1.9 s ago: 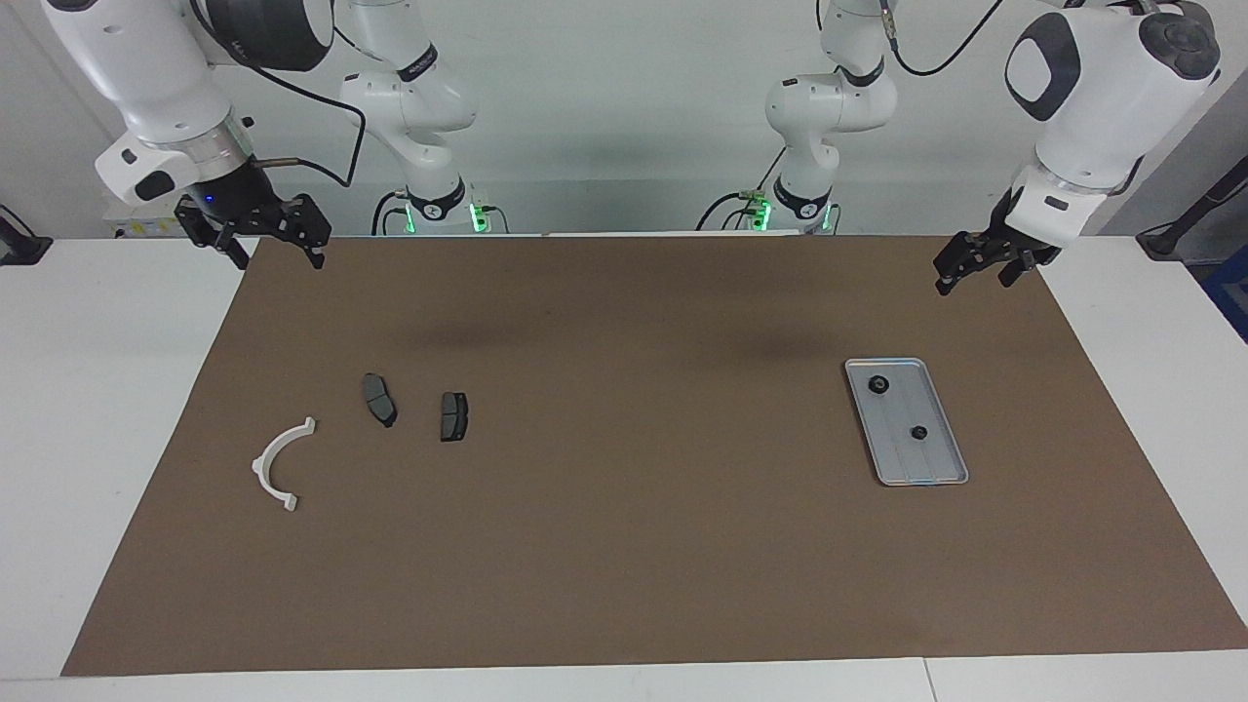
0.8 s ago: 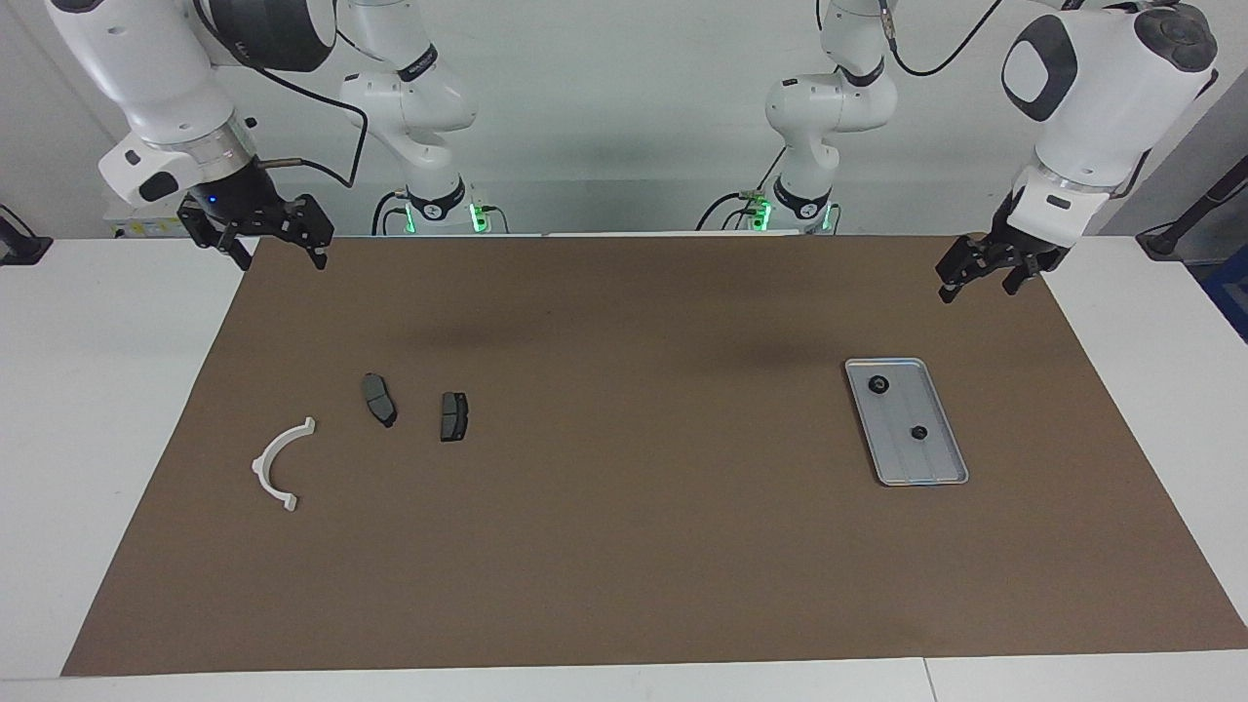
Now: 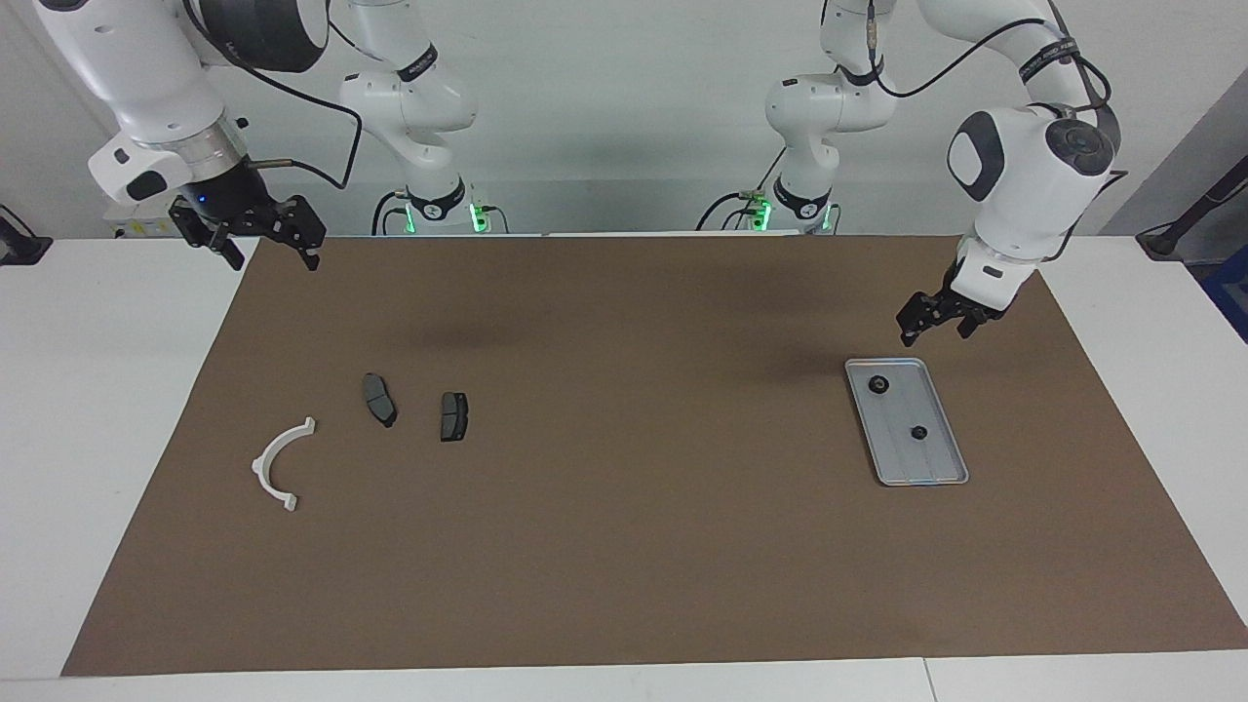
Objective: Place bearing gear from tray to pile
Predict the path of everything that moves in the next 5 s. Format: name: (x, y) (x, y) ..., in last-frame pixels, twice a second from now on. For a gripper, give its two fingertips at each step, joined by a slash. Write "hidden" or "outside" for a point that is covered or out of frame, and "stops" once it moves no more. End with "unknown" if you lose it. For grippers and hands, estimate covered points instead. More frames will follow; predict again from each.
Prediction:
larger black bearing gear: (877, 384) (877, 384) (877, 384) (877, 384) (877, 384) (877, 384) (877, 384) (877, 385) (867, 388) (773, 379) (660, 371)
robot's left gripper: (912, 342)/(964, 333) (895, 363)/(934, 356) (878, 380)/(914, 374) (871, 387)/(903, 381) (867, 390)/(896, 385) (866, 390)/(895, 385) (866, 389)/(890, 385) (872, 390)/(889, 387) (863, 392)/(881, 387) (767, 382)/(784, 376) (641, 375)/(660, 368)

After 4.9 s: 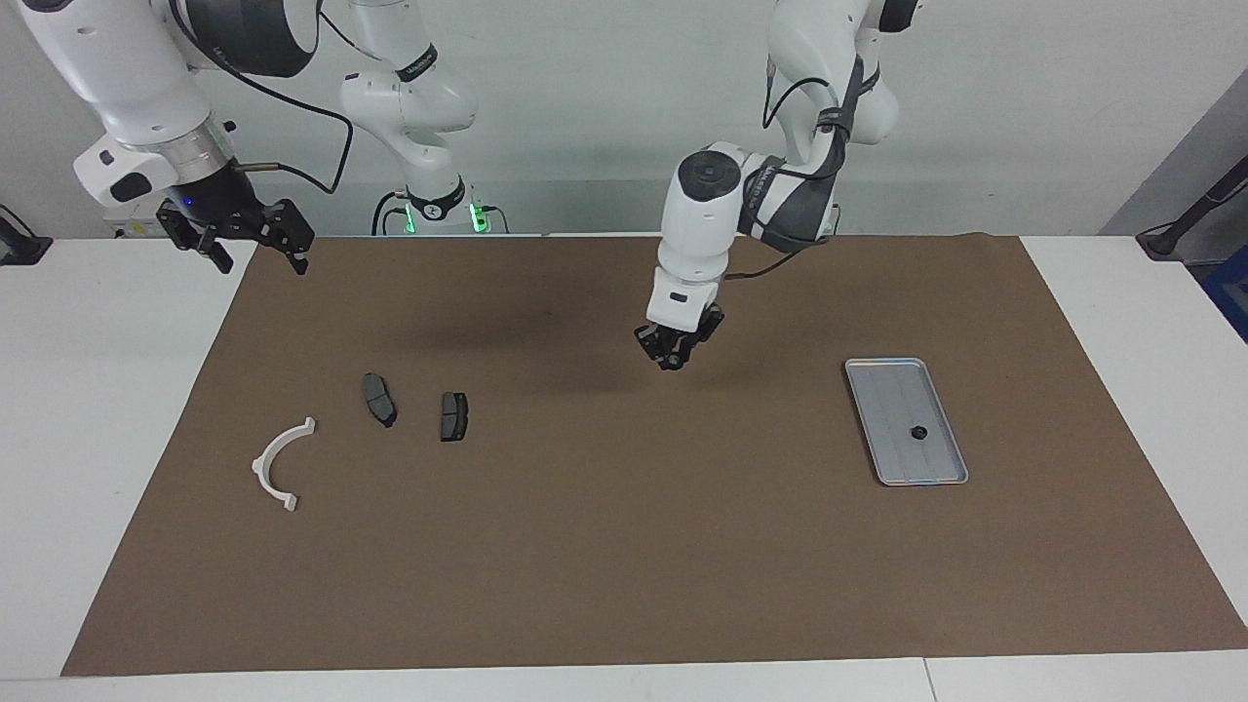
larger black bearing gear: (669, 363) (625, 405) stops
robot's left gripper: (664, 367)/(682, 360) (616, 413)/(633, 405) (617, 410)/(634, 401) (615, 410)/(631, 402) (610, 415)/(640, 398) (642, 420)/(684, 392) (728, 429)/(770, 400) (833, 413)/(885, 400) (889, 406)/(942, 401) (892, 415)/(936, 410) (911, 418)/(951, 413)
robot's right gripper: (229, 267)/(299, 269) (231, 274)/(300, 275) (234, 275)/(302, 276) (233, 278)/(303, 278) (235, 288)/(305, 288) (250, 331)/(322, 328) (424, 383)/(488, 390) (545, 375)/(604, 387) (598, 371)/(653, 379) (593, 383)/(645, 391) (596, 387)/(647, 395)

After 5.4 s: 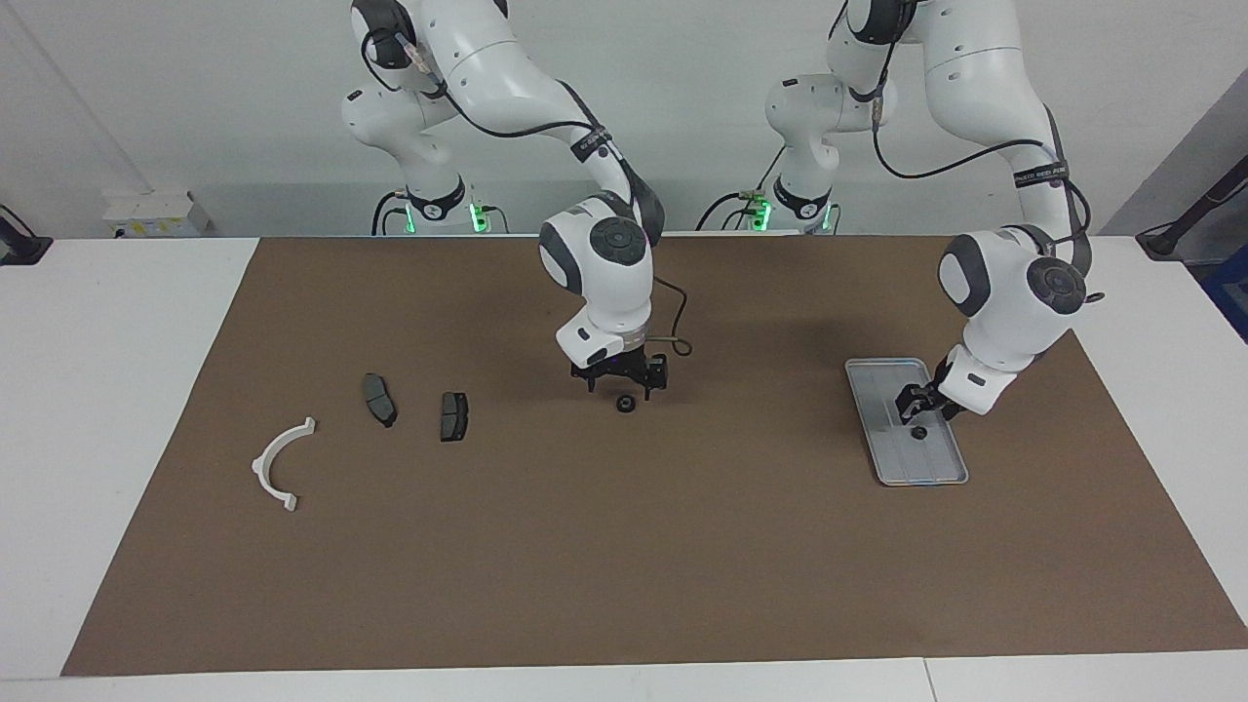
larger black bearing gear: (624, 404) (624, 404) (624, 404) (624, 404) (624, 403) (621, 402) (572, 415) (441, 444) (351, 458) (340, 466) (349, 470)
smaller black bearing gear: (918, 431) (918, 431) (918, 431) (918, 431) (918, 431) (916, 431) (902, 428) (774, 407) (673, 396) (637, 409) (628, 409)
robot's left gripper: (909, 422)/(948, 417) (905, 425)/(941, 420) (904, 431)/(939, 426) (905, 432)/(937, 428) (909, 433)/(930, 430) (912, 433)/(925, 432) (894, 428)/(907, 425) (769, 410)/(781, 405) (654, 397)/(666, 392) (635, 412)/(647, 406) (621, 412)/(632, 406)
robot's right gripper: (595, 390)/(646, 398) (599, 389)/(649, 396) (601, 395)/(651, 401) (602, 398)/(648, 404) (614, 403)/(636, 406) (610, 404)/(628, 407) (555, 419)/(576, 421) (430, 445)/(454, 442) (320, 458)/(345, 453) (333, 469)/(355, 464) (339, 473)/(361, 468)

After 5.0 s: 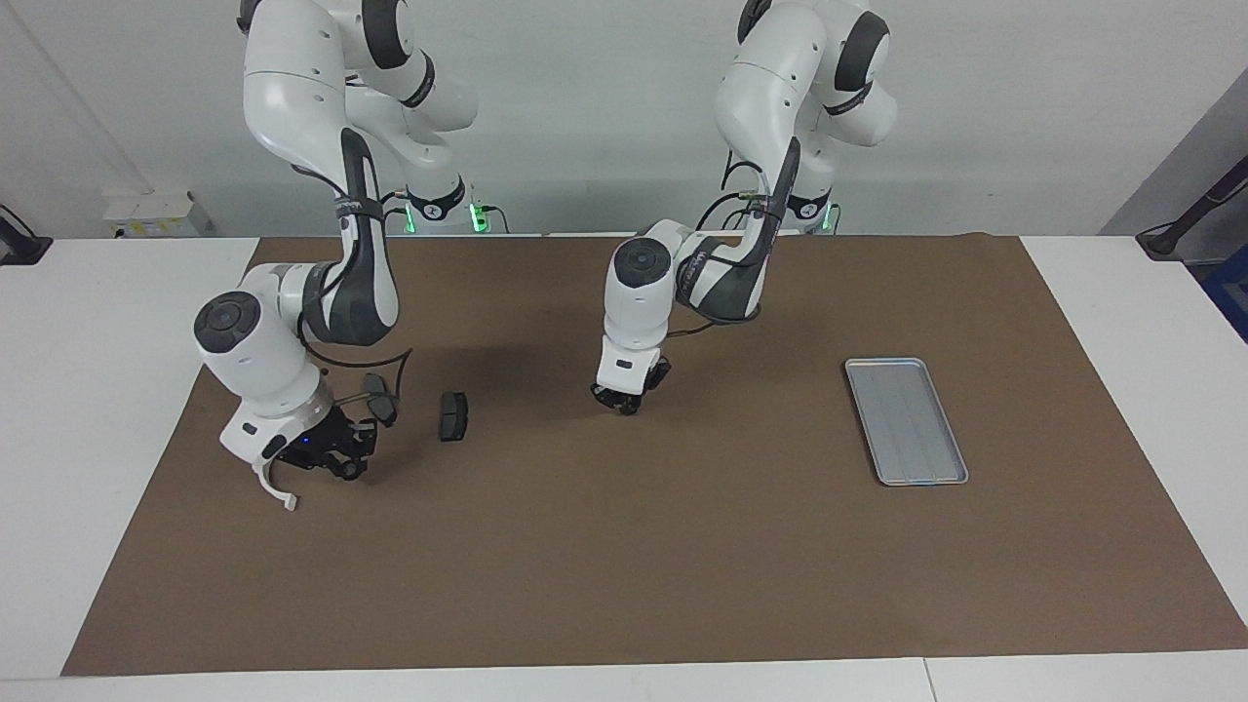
robot's left gripper: (621, 412)/(632, 406) (616, 415)/(639, 404) (616, 423)/(659, 400) (745, 416)/(787, 387) (858, 357)/(906, 334) (912, 293)/(963, 275) (910, 283)/(964, 269) stops
robot's right gripper: (339, 472)/(361, 467) (343, 474)/(364, 469) (343, 474)/(368, 469) (338, 467)/(387, 458) (435, 410)/(489, 405) (567, 372)/(617, 370) (611, 395)/(658, 390) (610, 410)/(654, 407) stops

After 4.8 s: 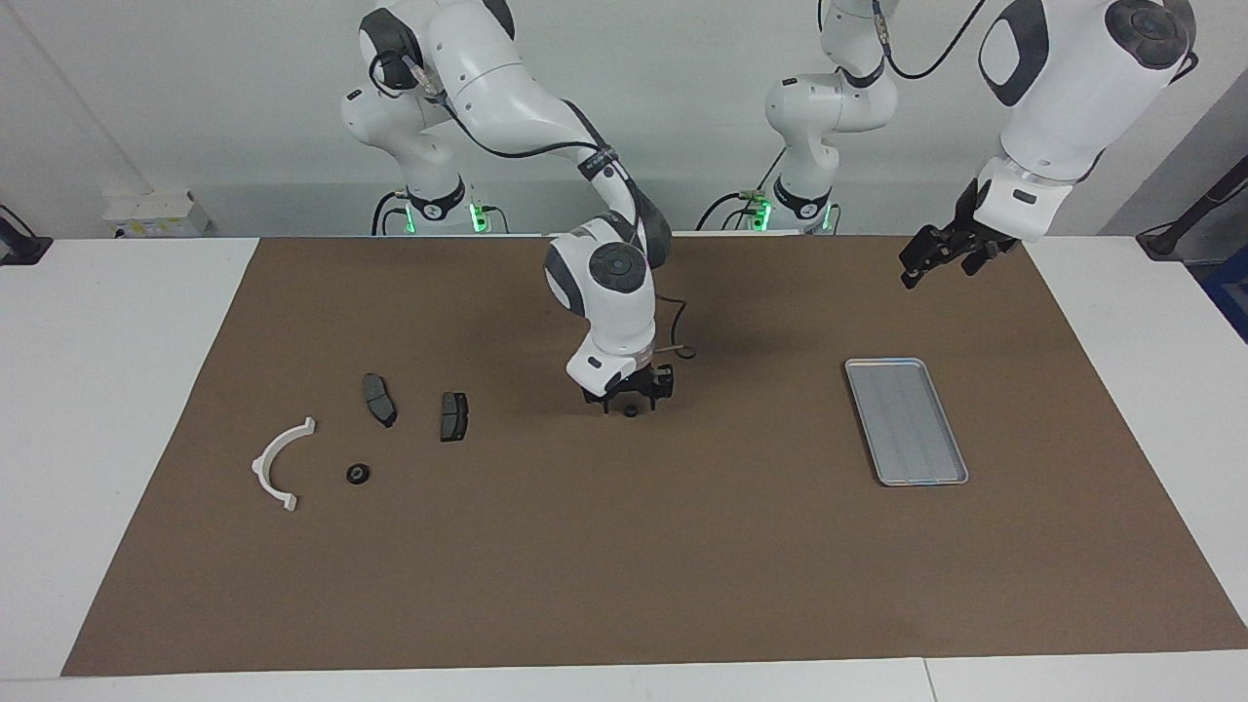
smaller black bearing gear: (630, 409) (630, 409) (628, 409) (591, 422) (481, 443) (408, 459) (391, 466) stops
robot's right gripper: (609, 411)/(652, 408) (609, 414)/(651, 411) (624, 415)/(637, 414) (600, 424)/(614, 423) (429, 453)/(445, 450) (408, 464)/(423, 459) (385, 472)/(399, 467) (385, 479)/(399, 474) (385, 478)/(403, 472) (362, 461)/(420, 445) (326, 388)/(393, 373)

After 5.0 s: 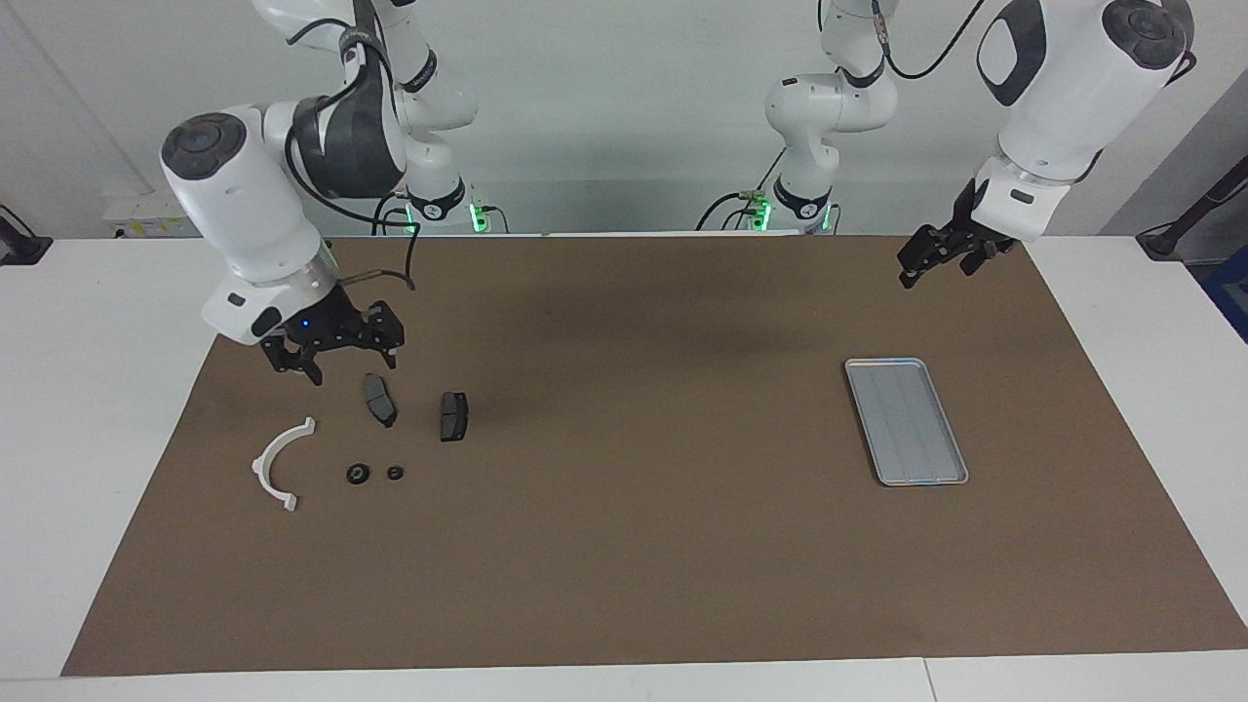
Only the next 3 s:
robot's right gripper: (322, 381)/(390, 366) (278, 290)/(351, 280) (256, 269)/(329, 262) (250, 261)/(324, 256) stops

